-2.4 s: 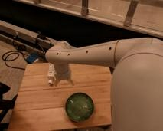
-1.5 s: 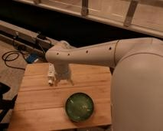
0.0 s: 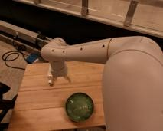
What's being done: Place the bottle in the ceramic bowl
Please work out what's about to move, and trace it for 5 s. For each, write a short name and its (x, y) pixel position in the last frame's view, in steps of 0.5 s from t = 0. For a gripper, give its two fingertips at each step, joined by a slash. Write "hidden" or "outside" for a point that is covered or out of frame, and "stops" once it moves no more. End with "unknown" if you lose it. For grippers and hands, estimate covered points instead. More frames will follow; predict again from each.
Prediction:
robot's right gripper: (55, 83)/(70, 81) (53, 79)/(69, 77) (46, 73)/(60, 70) (45, 73)/(59, 69) (48, 78)/(62, 74) (43, 79)/(57, 75) (45, 80)/(58, 76) (48, 82)/(61, 79) (46, 83)/(59, 81) (44, 84)/(57, 82) (49, 83)/(54, 82)

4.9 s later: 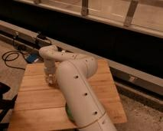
white bottle: (51, 74) (51, 74) (50, 69) (55, 65) (67, 65) (77, 68) (78, 71) (81, 74) (89, 92) (84, 98) (82, 98)
robot's right gripper: (47, 83)/(55, 82) (51, 83)/(52, 83) (52, 80)/(53, 80) (56, 74)/(57, 73) (70, 75)/(72, 75) (80, 81)/(81, 81) (80, 81)/(81, 81) (82, 85)/(83, 85) (90, 104)/(91, 104) (86, 110)/(87, 110) (82, 111)/(88, 111)

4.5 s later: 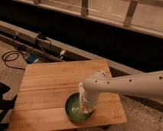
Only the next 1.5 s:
white bottle: (84, 98) (82, 98) (82, 100) (82, 101)
robot's right gripper: (86, 110)/(87, 110) (82, 111)/(88, 111) (76, 112)/(93, 109) (75, 112)/(94, 109)

